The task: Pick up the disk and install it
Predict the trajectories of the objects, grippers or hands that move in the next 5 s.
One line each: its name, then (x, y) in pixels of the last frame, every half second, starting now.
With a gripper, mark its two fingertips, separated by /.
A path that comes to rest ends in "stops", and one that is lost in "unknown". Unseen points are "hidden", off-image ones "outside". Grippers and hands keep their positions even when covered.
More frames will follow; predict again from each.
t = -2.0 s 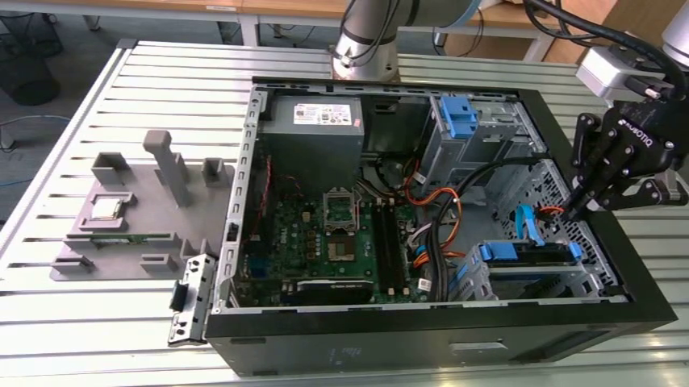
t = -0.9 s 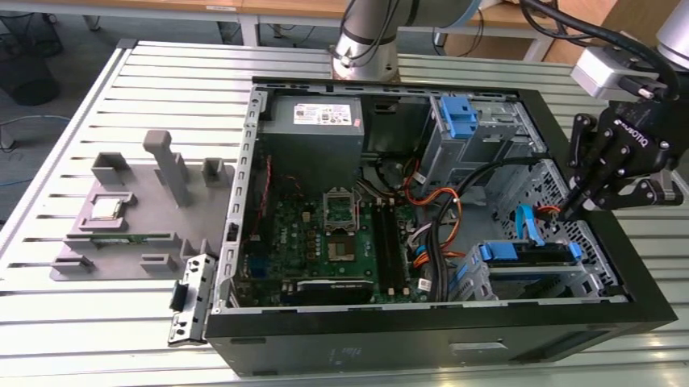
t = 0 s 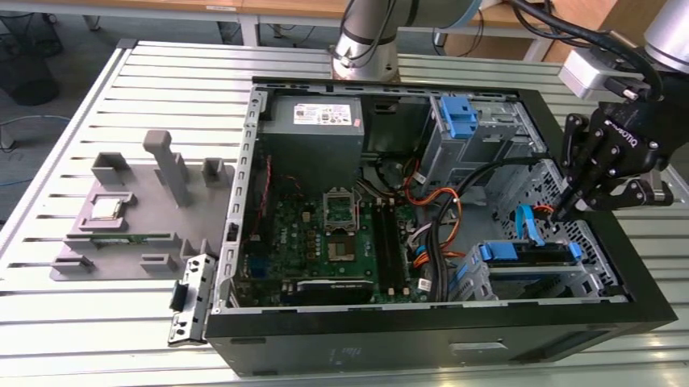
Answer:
gripper: (562, 211)/(565, 216) (561, 211)/(564, 216) (559, 211)/(562, 216) (560, 214)/(564, 219) (563, 219)/(566, 225) (564, 223)/(567, 229) (563, 225)/(566, 231) (562, 227)/(565, 232) stops

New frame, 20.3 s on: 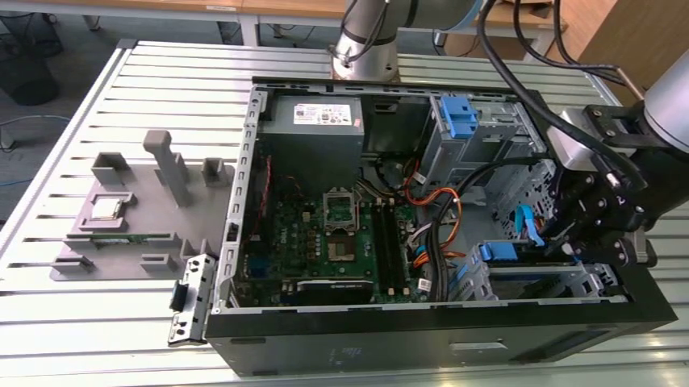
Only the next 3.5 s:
gripper: (546, 236)/(553, 253) (550, 232)/(556, 249) (555, 226)/(563, 244) stops

